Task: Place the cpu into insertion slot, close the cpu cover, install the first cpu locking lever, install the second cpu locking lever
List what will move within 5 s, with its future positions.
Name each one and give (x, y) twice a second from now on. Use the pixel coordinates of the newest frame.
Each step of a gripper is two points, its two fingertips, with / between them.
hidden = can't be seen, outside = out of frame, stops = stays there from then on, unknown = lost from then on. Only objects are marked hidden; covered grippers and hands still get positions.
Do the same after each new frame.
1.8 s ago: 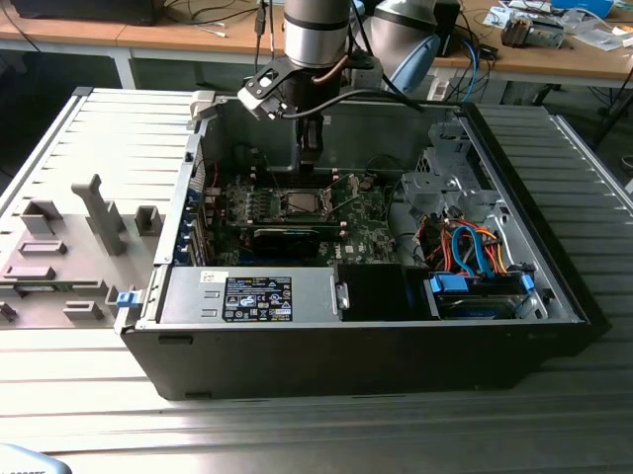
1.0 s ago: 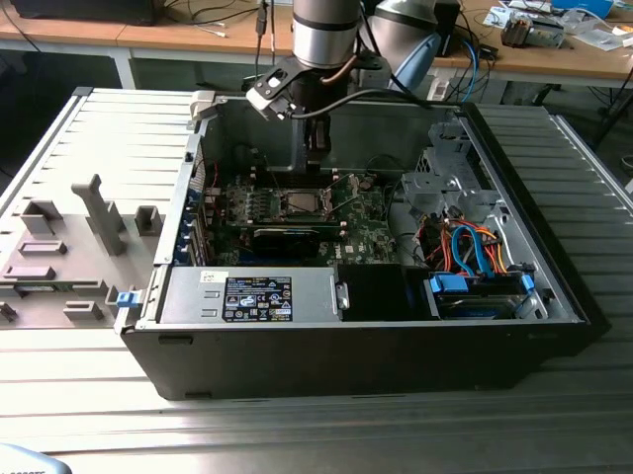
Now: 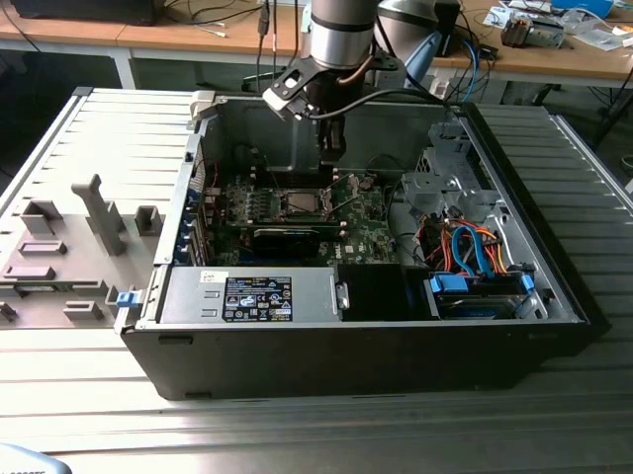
gripper: (325, 174)/(325, 174) (332, 174)/(332, 174) (338, 174)/(338, 174) (343, 174)/(343, 174) (347, 174)/(347, 174) (351, 174)/(351, 174) (356, 175)/(356, 175) (360, 176)/(360, 175) (363, 178)/(363, 177) (366, 181)/(366, 180) (366, 185)/(366, 184)

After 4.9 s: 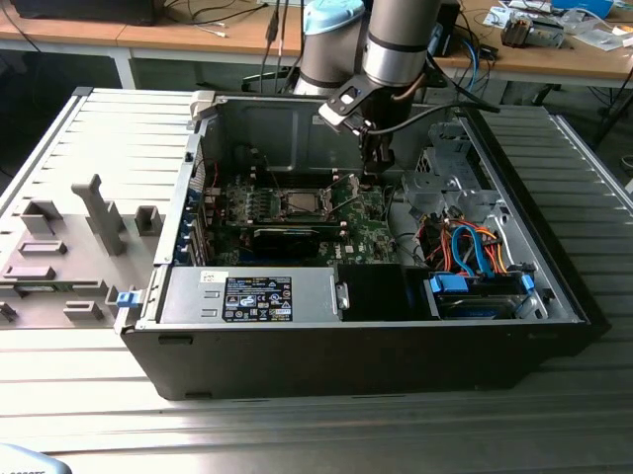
metal CPU socket cover: (342, 193) (342, 193) (342, 193) (342, 193) (340, 191) (336, 189) (331, 188) (328, 187) (326, 187) (322, 188) (319, 189)
gripper: (366, 183)/(366, 183) (367, 185)/(367, 185) (369, 183)/(369, 183) (368, 186)/(368, 186) (363, 188)/(363, 188) (354, 189)/(354, 188) (346, 188)/(346, 188) (341, 188)/(341, 188) (337, 189)/(337, 188) (334, 189)/(334, 189) (330, 189)/(330, 189)

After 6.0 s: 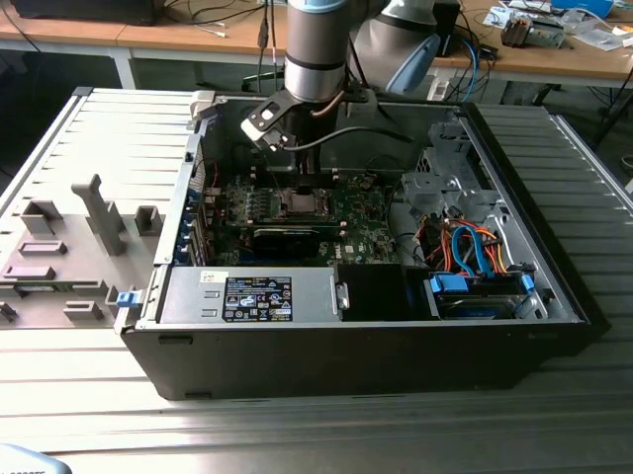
metal CPU socket cover: (312, 192) (310, 193) (309, 194) (307, 196) (306, 197) (305, 199) stops
gripper: (305, 194)/(305, 194) (302, 196)/(302, 195) (301, 197)/(301, 196) (300, 198)/(300, 198) (298, 199)/(298, 199) (297, 201)/(297, 200) (295, 202)/(295, 202) (294, 203)/(294, 203) (295, 203)/(295, 203) (304, 202)/(304, 202) (306, 192)/(306, 191)

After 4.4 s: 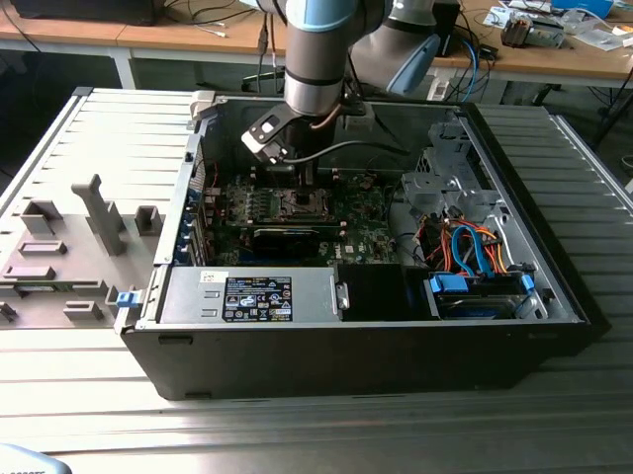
gripper: (303, 203)/(303, 203) (306, 194)/(306, 193) (306, 188)/(306, 188) stops

